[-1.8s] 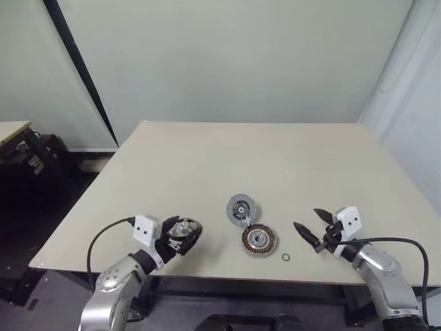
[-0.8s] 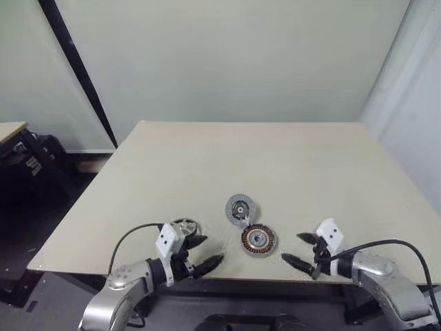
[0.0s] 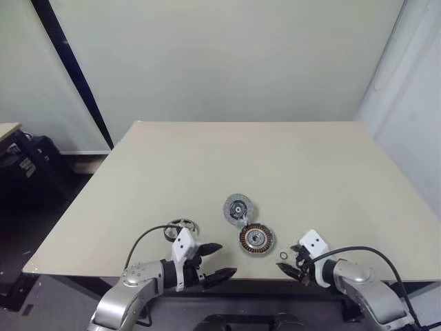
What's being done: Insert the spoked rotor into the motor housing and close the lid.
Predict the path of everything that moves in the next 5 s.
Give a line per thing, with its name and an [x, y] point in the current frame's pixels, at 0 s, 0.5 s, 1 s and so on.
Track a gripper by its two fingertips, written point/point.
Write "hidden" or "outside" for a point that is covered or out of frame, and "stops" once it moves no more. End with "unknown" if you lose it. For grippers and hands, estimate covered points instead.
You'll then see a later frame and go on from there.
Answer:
small black ring: [284, 256] [280, 240] [266, 229] [254, 237] stops
right gripper: [276, 263]/[290, 248] [275, 244]/[283, 236] [263, 231]/[267, 227] [251, 239]/[256, 234] [252, 240]/[257, 235] [253, 239]/[257, 235] [251, 239]/[262, 227] [253, 237]/[258, 234] stops

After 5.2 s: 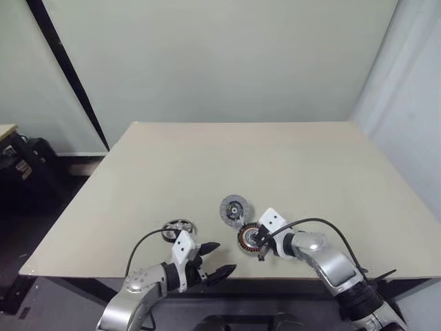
round gray motor lid: [234, 210] [232, 213] [229, 215] stops
left gripper: [220, 244]/[236, 265] [221, 244]/[237, 265] [222, 244]/[238, 265] [222, 244]/[238, 264] [222, 244]/[238, 265] [222, 244]/[238, 265] [222, 244]/[238, 265] [206, 247]/[225, 258] [181, 243]/[193, 239] [177, 233]/[180, 230] [172, 229]/[175, 226]
right gripper: [252, 238]/[256, 235] [254, 237]/[258, 233] [257, 237]/[261, 231] [257, 236]/[262, 231] [255, 236]/[260, 232] [254, 236]/[258, 233] [252, 237]/[256, 234] [252, 232]/[262, 217] [255, 240]/[270, 218] [261, 246]/[275, 223] [267, 246]/[281, 224]

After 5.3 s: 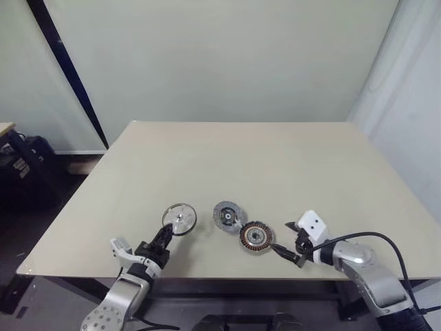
silver spoked rotor: [179, 219] [218, 212] [243, 216] [250, 224] [253, 230] [254, 233] [254, 235] [249, 234] [240, 231] [239, 234] [238, 237]
motor housing with copper coils: [256, 237] [256, 237] [255, 237] [255, 237] [255, 237] [255, 237] [255, 238] [250, 237] [242, 234] [239, 237] [238, 238]
round gray motor lid: [228, 217] [227, 217] [226, 217] [226, 217] [226, 217] [226, 217] [227, 215] [226, 210] [222, 204] [217, 206] [225, 205]
left gripper: [170, 226]/[172, 223] [207, 218]/[210, 215] [231, 222]/[233, 219] [240, 228]/[242, 225] [244, 232]/[246, 229] [244, 236]/[248, 224] [246, 240]/[255, 223] [242, 237]/[251, 219] [233, 230]/[238, 208] [229, 232]/[226, 214] [232, 228]/[236, 217]
right gripper: [270, 246]/[285, 224] [278, 254]/[293, 234] [276, 253]/[292, 236] [274, 254]/[290, 237] [273, 257]/[290, 240] [273, 259]/[290, 241] [274, 259]/[291, 242] [275, 257]/[291, 241] [275, 254]/[293, 238] [275, 255]/[292, 239] [270, 257]/[287, 239]

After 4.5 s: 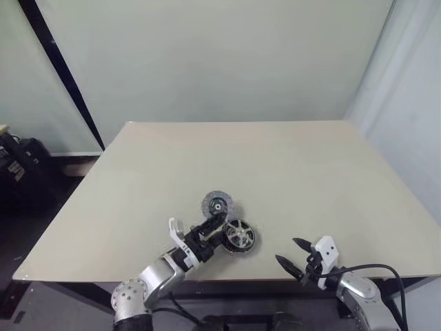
round gray motor lid: [217, 206] [225, 205] [227, 206] [227, 207] [227, 207] [226, 207] [226, 207] [226, 207] [227, 207] [226, 208] [223, 209]
left gripper: [229, 232]/[226, 214] [232, 228]/[236, 217] [233, 228]/[238, 214] [234, 228]/[239, 213] [234, 228]/[239, 213] [233, 228]/[238, 214] [233, 228]/[238, 214] [233, 228]/[238, 214] [233, 228]/[237, 214] [234, 228]/[239, 215] [235, 223]/[237, 208]
right gripper: [275, 255]/[292, 239] [270, 257]/[287, 239] [246, 258]/[261, 235] [236, 256]/[250, 232] [239, 250]/[246, 239] [242, 246]/[245, 242] [244, 247]/[248, 242] [242, 253]/[250, 238] [242, 254]/[251, 236] [243, 246]/[247, 238] [244, 242]/[246, 238]

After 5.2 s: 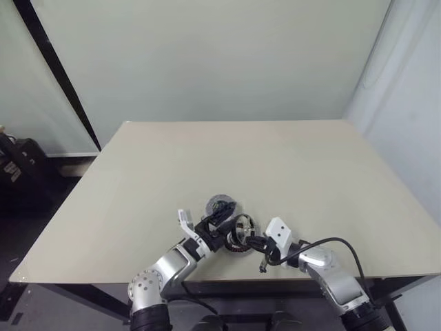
silver spoked rotor: [244, 231] [239, 236] [238, 238] [237, 238] [237, 238] [237, 238] [236, 238] [237, 238] [242, 237] [240, 235] [238, 234]
round gray motor lid: [221, 209] [222, 210] [221, 210] [220, 210] [220, 210] [220, 210] [219, 210] [224, 209] [246, 205] [252, 207] [255, 208]
left gripper: [236, 220]/[236, 203] [216, 215]/[217, 208] [208, 219]/[210, 216] [210, 222]/[212, 219] [203, 230]/[205, 227] [203, 247]/[205, 244] [206, 256]/[208, 253] [202, 256]/[204, 254] [203, 248]/[205, 246] stops
right gripper: [245, 242]/[247, 238] [245, 243]/[247, 239] [240, 228]/[242, 224] [239, 237]/[244, 231] [249, 255]/[256, 230] [250, 265]/[254, 237] [248, 263]/[250, 234] [245, 256]/[247, 232] [240, 251]/[246, 228] [235, 257]/[245, 226] [239, 258]/[246, 225]

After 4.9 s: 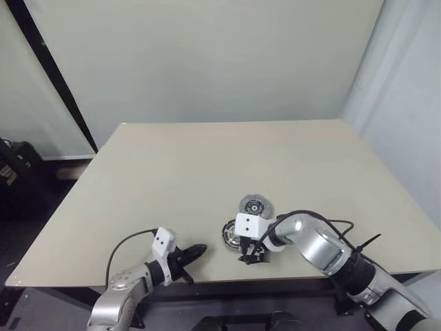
silver spoked rotor: [238, 234] [238, 234] [243, 235] [242, 243] [241, 246] [241, 247] [241, 247] [241, 247] [240, 247] hidden hidden
motor housing with copper coils: [238, 236] [238, 236] [243, 236] [242, 245] [242, 248] stops
round gray motor lid: [255, 208] [255, 208] [269, 216] [274, 229] [274, 233] [275, 235] [274, 235] [273, 234] [266, 231] [249, 245] [241, 251]
right gripper: [238, 259]/[246, 225] [244, 252]/[247, 225] [242, 251]/[249, 226] [237, 258]/[247, 232] [226, 273]/[240, 237] [240, 244]/[256, 219] [280, 220]/[289, 211] [292, 232]/[296, 224] [277, 226]/[281, 219] [248, 240]/[259, 224] [240, 253]/[248, 228]

